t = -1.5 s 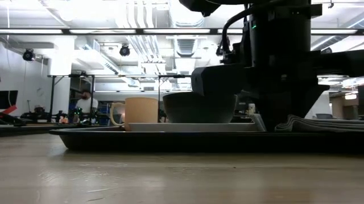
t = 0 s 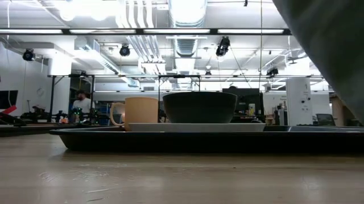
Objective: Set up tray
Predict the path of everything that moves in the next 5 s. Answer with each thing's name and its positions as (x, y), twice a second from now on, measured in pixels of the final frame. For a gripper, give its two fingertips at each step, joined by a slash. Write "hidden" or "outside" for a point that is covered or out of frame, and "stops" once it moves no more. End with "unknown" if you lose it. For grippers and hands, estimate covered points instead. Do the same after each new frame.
gray cloth napkin: (336, 45) (326, 55) (317, 65) (308, 82) (303, 103) (305, 111) stops
robot's right gripper: outside outside outside (298, 47)/(298, 47) (276, 74)/(276, 75) (262, 71)/(262, 78) (270, 69)/(275, 76) (289, 98)/(299, 103) (292, 112)/(301, 116) (299, 127)/(309, 129) (296, 134)/(305, 136)

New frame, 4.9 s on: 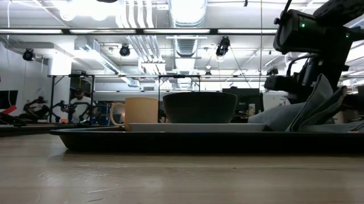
gray cloth napkin: (307, 113) (307, 113) (307, 116) (306, 125) (308, 127) stops
robot's right gripper: (296, 133)/(305, 135) (300, 134)/(301, 134) (291, 125)/(291, 125) (284, 123)/(284, 123) (283, 127)/(283, 127) (273, 119)/(277, 120) (280, 110)/(286, 114) (303, 127)/(310, 129) (302, 139)/(309, 142) (315, 136)/(321, 138) (351, 33)/(349, 43)

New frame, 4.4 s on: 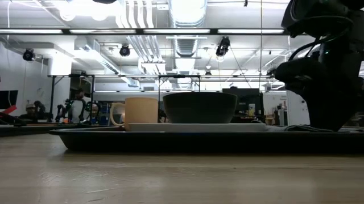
light gray fork: hidden hidden hidden hidden hidden hidden (281, 92) (281, 108) (282, 120) (284, 124) (287, 126)
robot's left gripper: outside outside outside outside outside (127, 0)/outside (125, 3)/outside (115, 2)/outside outside stops
robot's right gripper: (317, 139)/(322, 140) (313, 63)/(316, 69) outside outside outside (359, 46)/(359, 46) (263, 85)/(263, 85) (271, 112)/(271, 112) (266, 121)/(266, 121) (268, 125)/(273, 125) (250, 91)/(258, 92)

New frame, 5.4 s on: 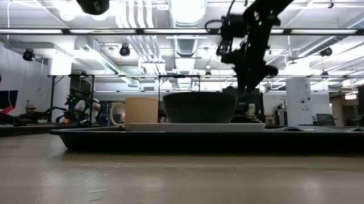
gray knife: hidden hidden hidden (245, 118) (255, 86) (274, 79) (300, 121) (304, 129) stops
robot's left gripper: outside outside outside outside outside outside outside outside outside (147, 56)/(141, 54) (166, 83)/(161, 84)
robot's right gripper: (240, 93)/(246, 94) (233, 113)/(239, 114) (231, 132)/(237, 132) (236, 131)/(236, 131) (249, 86)/(249, 86) (269, 82)/(269, 82) (290, 124)/(290, 124) (292, 137)/(295, 138) (282, 107)/(292, 108) (237, 57)/(245, 64) (225, 22)/(230, 34)

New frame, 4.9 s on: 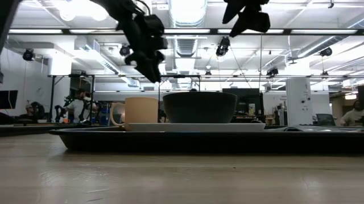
robot's left gripper: (160, 82)/(156, 82) (166, 103)/(162, 104) (147, 122)/(140, 122) (159, 122)/(152, 124) (158, 132)/(151, 134) (155, 134)/(153, 134) (171, 94)/(171, 93) (173, 4)/(173, 1) outside outside outside
robot's right gripper: (225, 24)/(231, 36) (224, 1)/(228, 18) outside/(219, 8) outside/(217, 9) outside/(219, 4) outside outside outside outside outside outside

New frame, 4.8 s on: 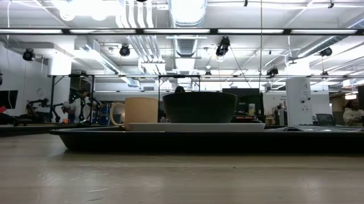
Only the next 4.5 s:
teal-handled utensil: hidden (203, 5) (275, 44) (318, 97) (320, 124) (308, 126) (306, 129) stops
robot's left gripper: outside outside outside outside outside outside outside outside outside (122, 5)/outside
robot's right gripper: outside outside (258, 45)/(258, 45) (298, 101)/(299, 101) (303, 125)/(304, 125) (295, 127)/(298, 127) (292, 126)/(296, 127) (255, 58)/(258, 60) (280, 33)/(281, 36) outside/(289, 2)

